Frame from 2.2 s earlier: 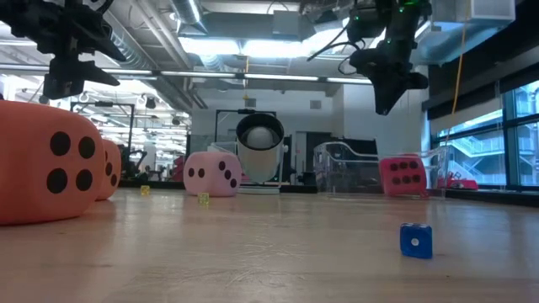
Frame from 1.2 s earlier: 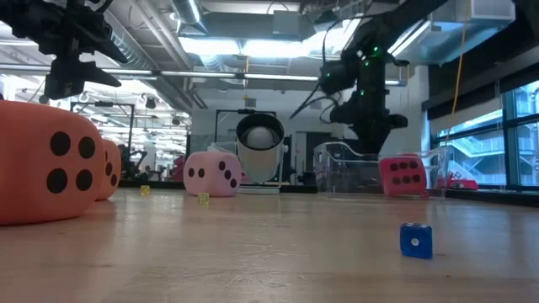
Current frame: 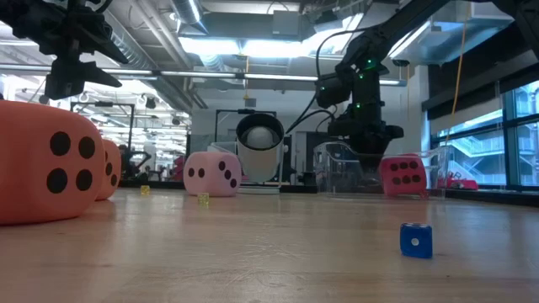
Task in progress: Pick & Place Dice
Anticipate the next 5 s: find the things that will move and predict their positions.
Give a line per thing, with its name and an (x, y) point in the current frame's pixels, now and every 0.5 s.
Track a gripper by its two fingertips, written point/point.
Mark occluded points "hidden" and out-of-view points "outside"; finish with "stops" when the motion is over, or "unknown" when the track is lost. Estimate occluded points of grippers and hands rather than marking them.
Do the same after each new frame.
small blue die: (369, 170) (369, 193) stops
robot's left gripper: (120, 89)/(127, 70) (120, 89)/(127, 70) (120, 89)/(127, 70) (139, 74)/(142, 53) (153, 85)/(157, 69) (146, 104)/(146, 101) (134, 156)/(129, 157) (151, 168)/(150, 168) (143, 176)/(142, 177) (142, 187)/(142, 189) (145, 189)/(146, 190)
robot's right gripper: (365, 172)/(372, 171) (363, 172)/(374, 172) (360, 146)/(369, 145) (359, 80)/(366, 88) (394, 33)/(398, 49) (408, 20)/(413, 37) (416, 21)/(422, 37) stops

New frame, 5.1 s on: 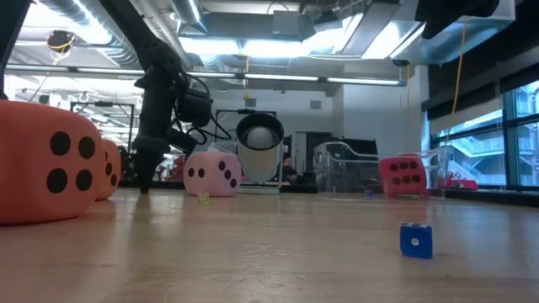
robot's left gripper: (147, 189)/(147, 190) (148, 189)/(148, 189) (129, 181)/(129, 182) (174, 105)/(174, 105) outside outside outside outside outside outside outside
robot's right gripper: (418, 22)/(425, 38) (420, 21)/(426, 38) (419, 21)/(425, 38) (400, 23)/(408, 37) outside outside outside outside outside outside outside

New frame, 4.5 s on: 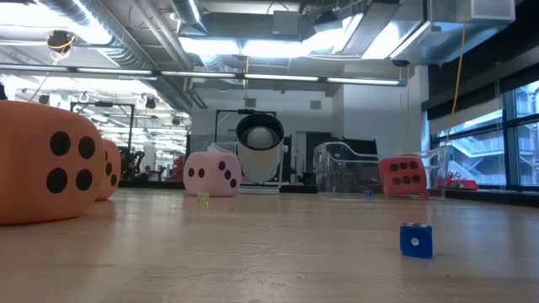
small yellow die: hidden hidden hidden hidden hidden hidden hidden hidden hidden (361, 98) (371, 152)
robot's left gripper: outside outside outside outside outside outside outside outside (195, 28)/(202, 7) (177, 13)/outside (152, 38)/(158, 21)
robot's right gripper: outside outside outside outside outside outside outside outside (350, 26)/(353, 30) (355, 104)/(359, 106) (368, 156)/(372, 157)

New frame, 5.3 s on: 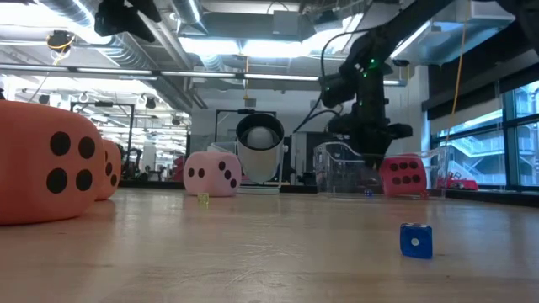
small yellow die: (374, 167) (374, 169) (376, 177) (379, 187) (381, 193) stops
robot's left gripper: (152, 38)/(157, 21) (152, 39)/(157, 22) (152, 39)/(158, 22) (152, 39)/(158, 22) (152, 39)/(158, 22) (152, 39)/(158, 22) (153, 40)/(159, 24) (154, 40)/(160, 25) (146, 39)/(148, 21) (144, 64)/(141, 43) (161, 29)/(161, 8)
robot's right gripper: (371, 169)/(374, 169) (370, 172)/(374, 173) (370, 172)/(374, 173) (366, 173)/(379, 173) (362, 173)/(379, 173) (365, 172)/(372, 171) (355, 132)/(356, 132) (345, 65)/(345, 65) (355, 9)/(355, 10) outside outside

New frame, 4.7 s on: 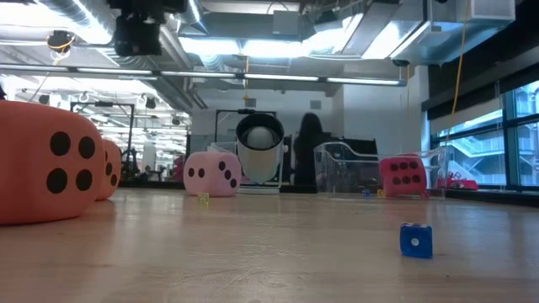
large orange foam die: (30, 162) (30, 162) (30, 162) (30, 162) (30, 162) (30, 162) (30, 162) (56, 164) (120, 166) (190, 169) (262, 171)
robot's left gripper: (158, 54)/(161, 28) outside outside (35, 3)/outside outside outside outside outside (28, 163)/(28, 163) (129, 163)/(129, 163) (217, 159)/(217, 159)

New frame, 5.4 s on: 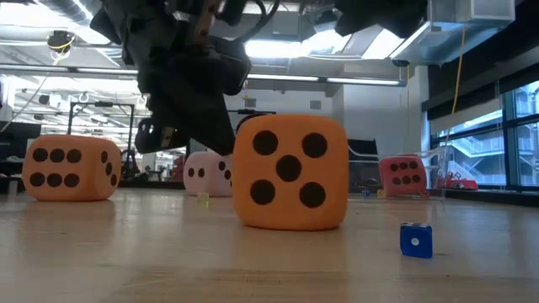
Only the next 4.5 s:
large orange foam die: (290, 172) (290, 172) (290, 172) (289, 172) (284, 172) (275, 173) (273, 174) (273, 174) (290, 160) (323, 133)
robot's left gripper: (221, 146)/(222, 144) (198, 53)/(201, 40) (160, 15)/(161, 2) (152, 25)/(153, 13) (150, 25)/(151, 14) (147, 23)/(147, 11) (143, 23)/(143, 10) (130, 14)/(129, 0) (125, 16)/(125, 3) (125, 18)/(124, 5)
robot's right gripper: (338, 11)/(338, 33) (335, 7)/(331, 46) (328, 13)/(314, 53) (328, 71)/(299, 86) (294, 147)/(274, 127) (281, 174)/(275, 148) (274, 168)/(276, 160) (272, 166)/(272, 166) (287, 150)/(287, 149) (323, 102)/(323, 102)

